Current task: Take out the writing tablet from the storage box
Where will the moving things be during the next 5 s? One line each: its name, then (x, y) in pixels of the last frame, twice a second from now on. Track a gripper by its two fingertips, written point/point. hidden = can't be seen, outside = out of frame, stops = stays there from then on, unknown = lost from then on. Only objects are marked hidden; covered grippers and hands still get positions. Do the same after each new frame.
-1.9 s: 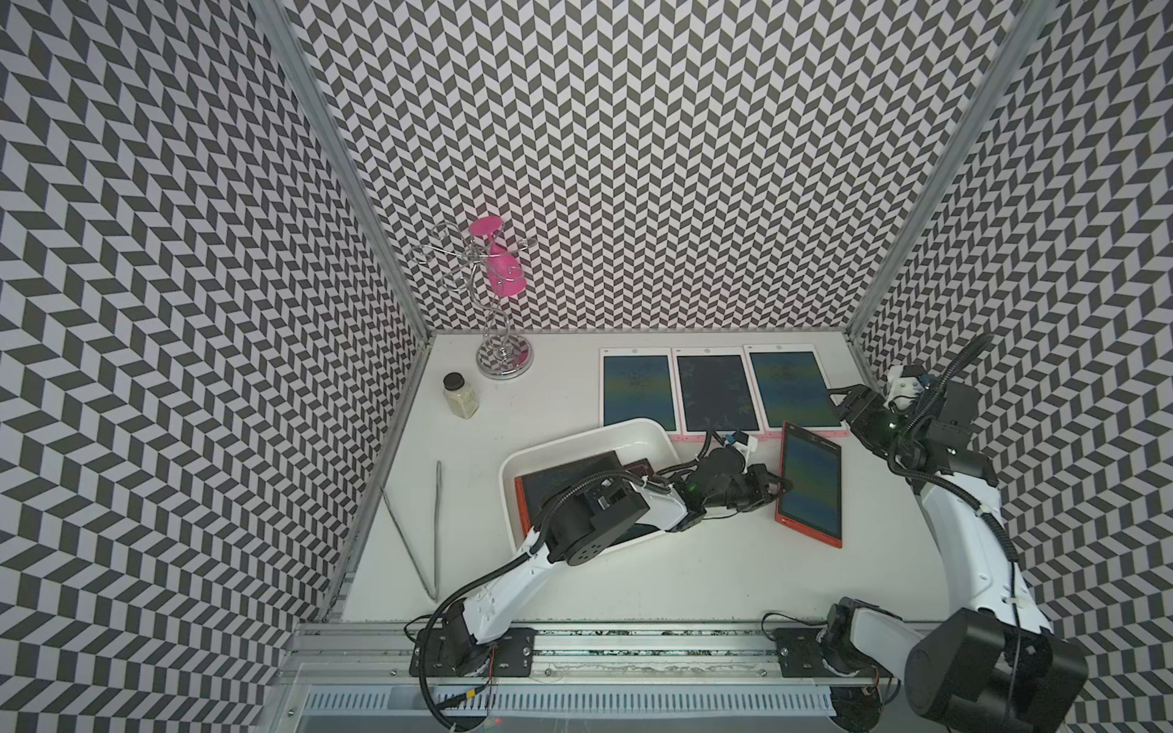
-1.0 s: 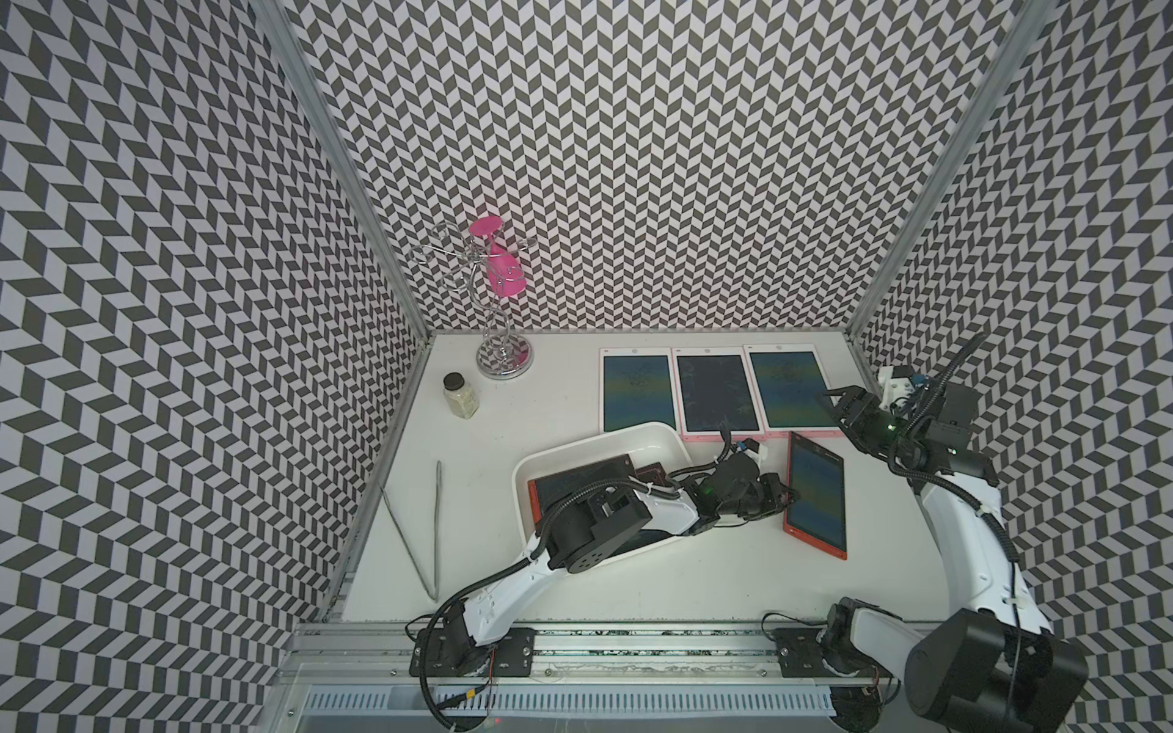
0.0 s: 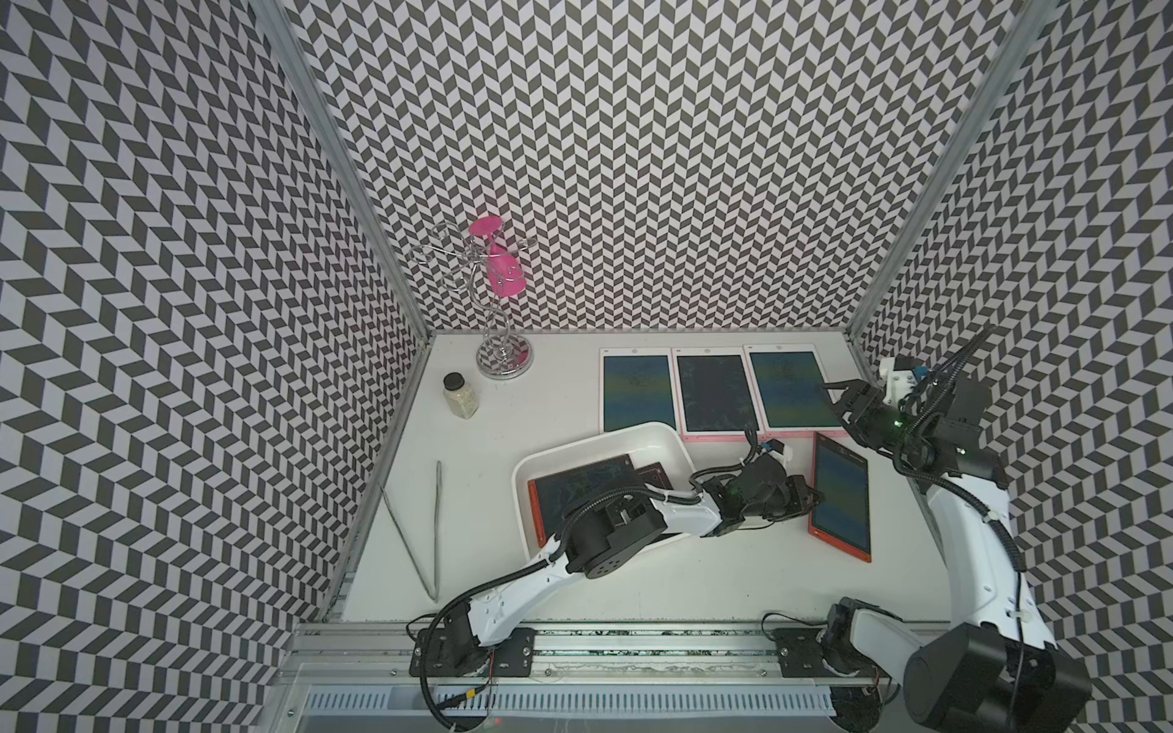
robot's left gripper: (825, 497)/(826, 497) (809, 499)/(809, 499) (798, 496)/(799, 496) (794, 500)/(803, 496) (795, 501)/(809, 496) (799, 509)/(815, 505) (799, 513)/(817, 508) (797, 515)/(815, 512) (778, 516)/(797, 514) (752, 494)/(774, 496) (616, 463)/(641, 460)
robot's right gripper: (815, 388)/(830, 407) (813, 393)/(828, 413) (813, 394)/(829, 414) (811, 396)/(829, 418) (827, 413)/(856, 438) (837, 431)/(871, 456) (830, 428)/(863, 452) (823, 427)/(856, 450) (808, 425)/(842, 446) (779, 420)/(813, 435) (698, 433)/(727, 435)

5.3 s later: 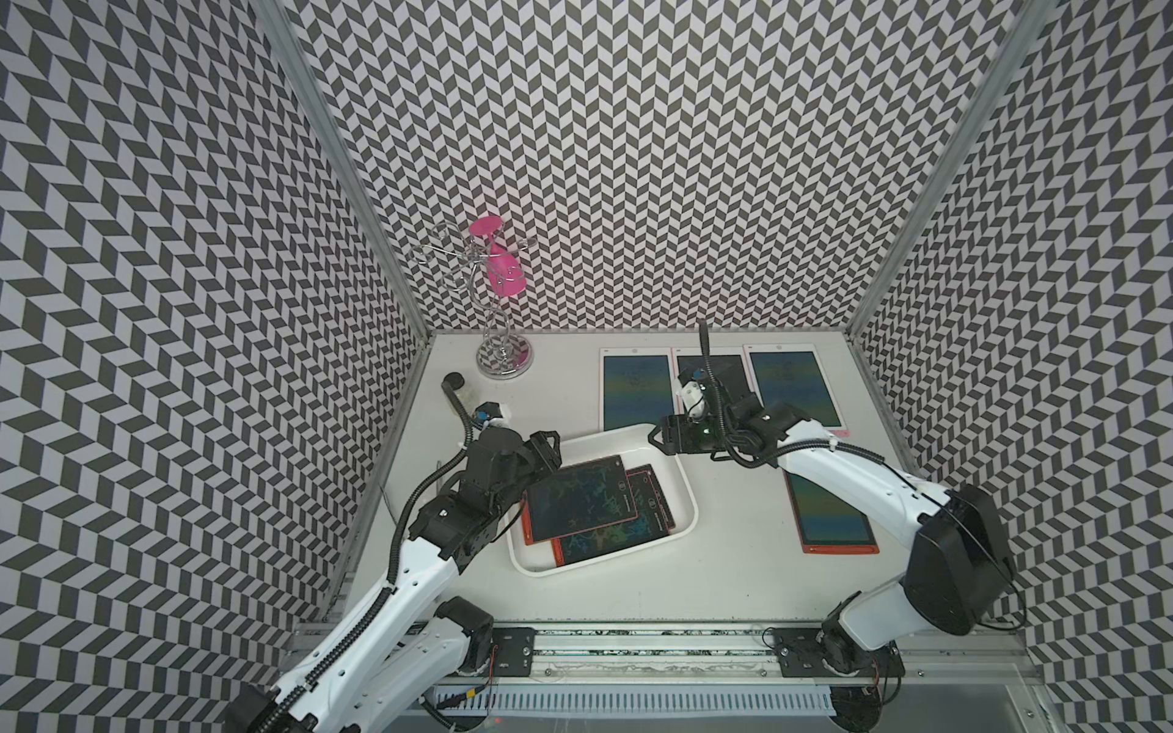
robot's left gripper: (536, 448)/(559, 436) (521, 471)/(542, 459) (516, 475)/(535, 462) (518, 480)/(535, 468) (520, 478)/(537, 466) (523, 481)/(539, 470) (524, 482)/(539, 471) (525, 482)/(540, 472) (525, 479)/(540, 469) (525, 478)/(540, 468) (528, 462)/(542, 452)
robot's right gripper: (649, 439)/(677, 438) (628, 458)/(651, 457) (620, 459)/(642, 459) (612, 459)/(631, 460) (601, 465)/(620, 466) (594, 468)/(609, 471) (594, 472)/(606, 474) (594, 472)/(604, 474) (598, 474)/(604, 474) (597, 472)/(601, 472) (606, 463)/(607, 463)

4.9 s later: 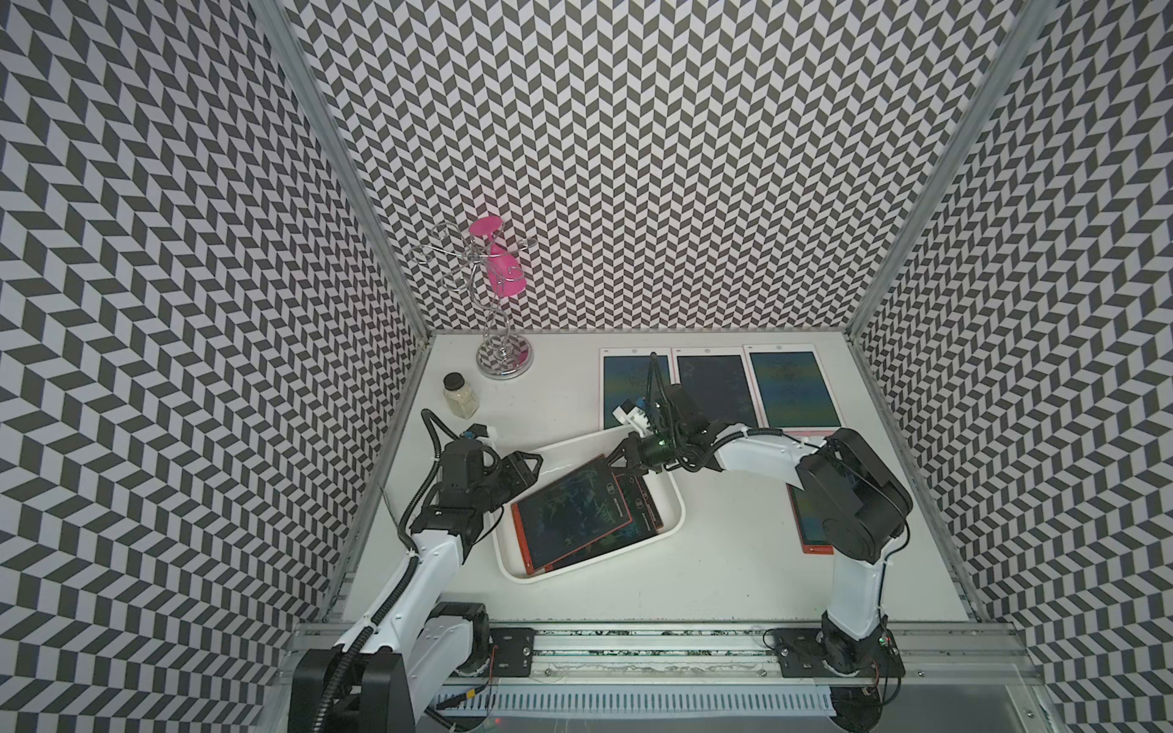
red writing tablet with scribbles: (572, 513) (584, 495) (596, 481) (602, 470) (606, 465) (602, 461) (598, 456) (594, 454) (596, 452) (595, 454) (594, 431)
robot's left gripper: (527, 468)/(541, 458) (527, 455)/(540, 445) (526, 455)/(539, 445) (530, 460)/(543, 450) (532, 469)/(545, 458) (537, 466)/(548, 456) (541, 460)/(552, 451) (550, 456)/(556, 451) (557, 450)/(557, 449) (559, 449)/(559, 448) (557, 430)/(557, 430)
robot's right gripper: (603, 466)/(604, 466) (615, 446)/(616, 447) (630, 440)/(631, 440) (639, 427)/(640, 428) (644, 423)/(645, 424) (643, 419)/(643, 420) (640, 412)/(640, 413) (635, 413)/(636, 414) (637, 413)/(640, 419) (648, 406)/(653, 416) (670, 419)/(678, 429)

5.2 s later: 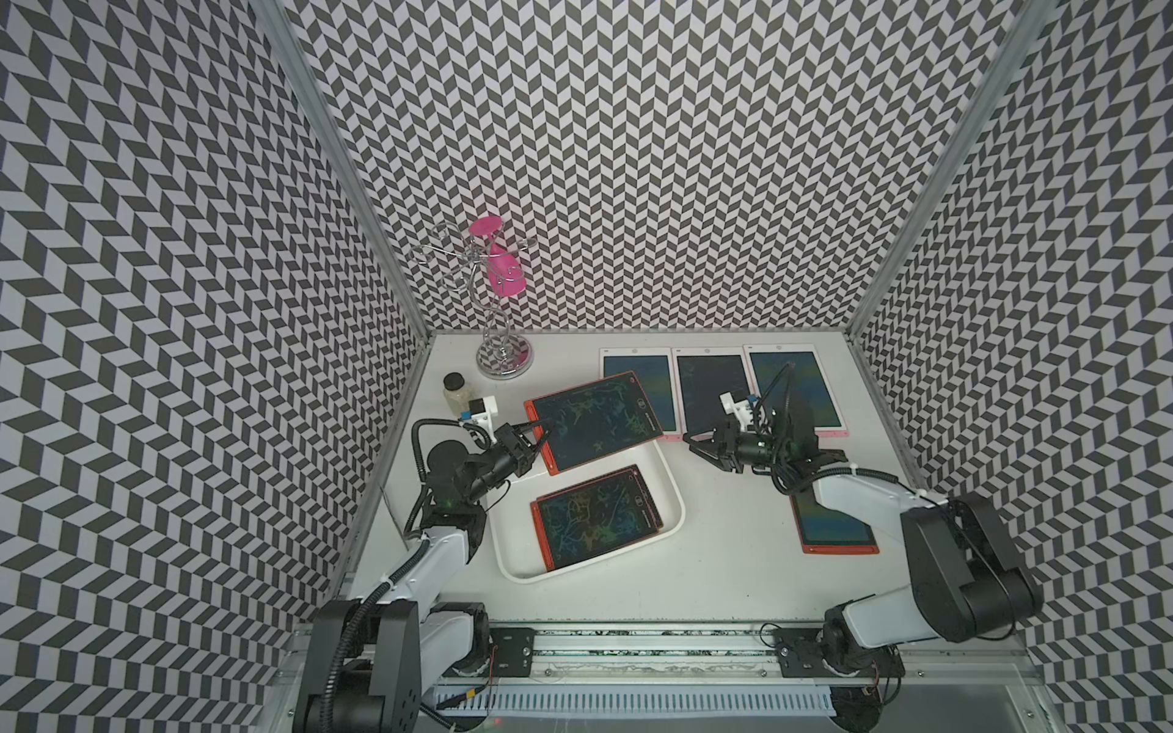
red writing tablet with scribbles: (594, 421) (615, 412) (623, 410) (627, 409) (630, 404) (630, 399) (632, 399) (643, 417) stops
robot's left gripper: (555, 422)/(555, 421) (581, 417)/(581, 417) (586, 415)/(586, 415) (591, 416)/(591, 415) (600, 413)/(600, 413) (600, 415)/(600, 414) (602, 433)/(603, 423) (553, 430)/(560, 419) (581, 429)/(590, 421) (591, 429)/(600, 423) (603, 430)/(611, 425)
robot's right gripper: (682, 438)/(688, 448) (671, 441)/(674, 450) (661, 437)/(663, 446) (655, 431)/(657, 438) (646, 418)/(647, 422) (645, 409)/(645, 411) (648, 408)/(648, 409) (659, 421)/(660, 422) stops

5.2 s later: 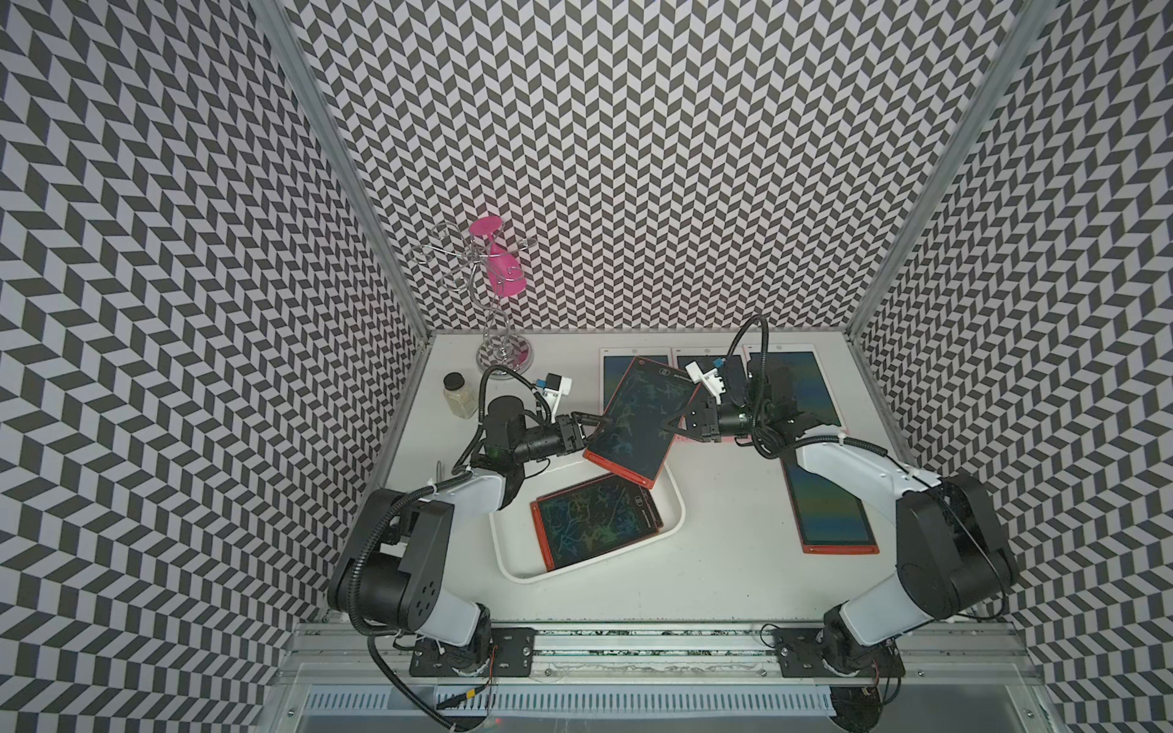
red writing tablet with scribbles: (642, 421) (642, 423) (643, 419) (646, 419) (645, 420) (654, 427) (715, 454) (737, 481) (747, 496) (749, 494) (756, 491)
robot's left gripper: (607, 426)/(614, 423) (619, 430)/(623, 428) (621, 426)/(622, 426) (626, 428)/(626, 428) (626, 430)/(626, 430) (636, 435)/(636, 435) (697, 465)/(698, 464) (738, 507)/(738, 507) (735, 501)/(735, 501) (738, 501)/(738, 500) (745, 496)/(745, 496)
robot's right gripper: (661, 424)/(662, 424) (660, 426)/(660, 426) (660, 424)/(662, 426) (661, 417)/(666, 421) (681, 403)/(687, 409) (715, 395)/(726, 404) (779, 396)/(797, 409) (802, 406)/(819, 421) stops

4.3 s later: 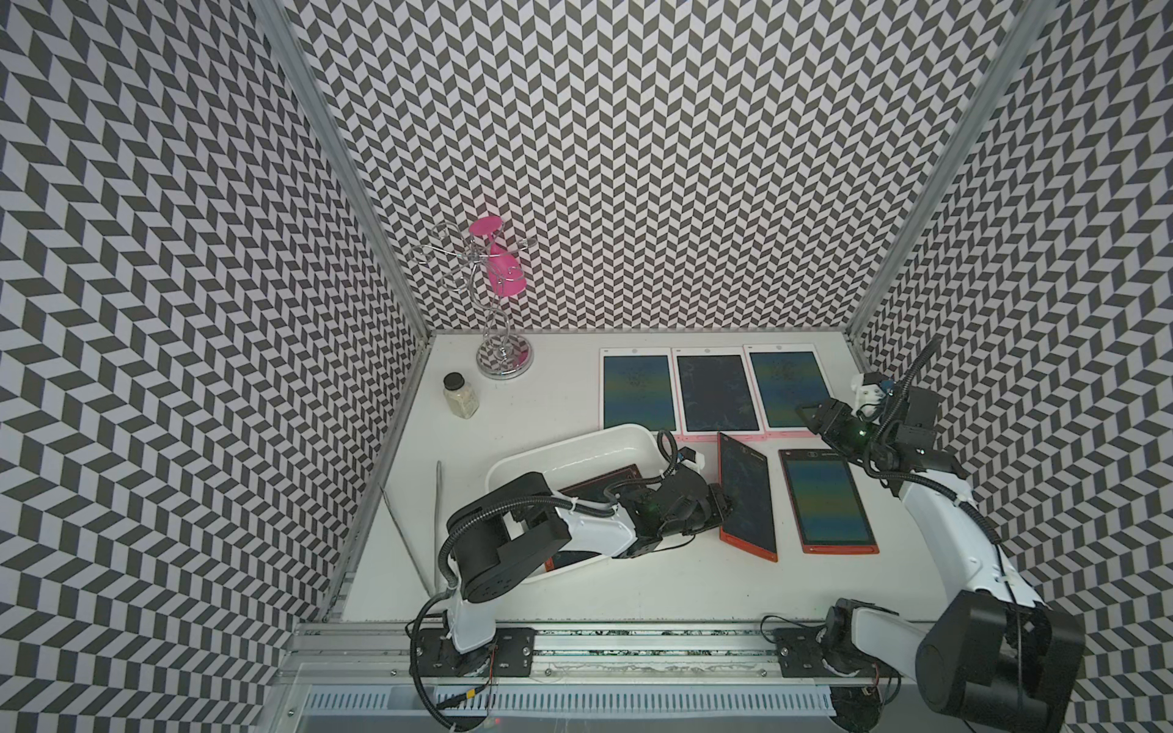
robot's left gripper: (736, 502)/(736, 502) (743, 497)/(743, 497) (750, 497)/(750, 497) (742, 507)/(748, 504) (745, 509)/(757, 505) (747, 511)/(763, 508) (741, 513)/(776, 506) (735, 511)/(771, 504) (707, 502)/(745, 498) (691, 464)/(740, 463) (551, 459)/(594, 443)
robot's right gripper: (797, 408)/(814, 422) (795, 408)/(811, 422) (794, 407)/(809, 421) (792, 408)/(808, 421) (792, 408)/(807, 421) (791, 408)/(806, 421) (791, 407)/(806, 420) (791, 406)/(806, 419) (790, 407)/(806, 421) (776, 413)/(795, 426) (696, 441)/(719, 445)

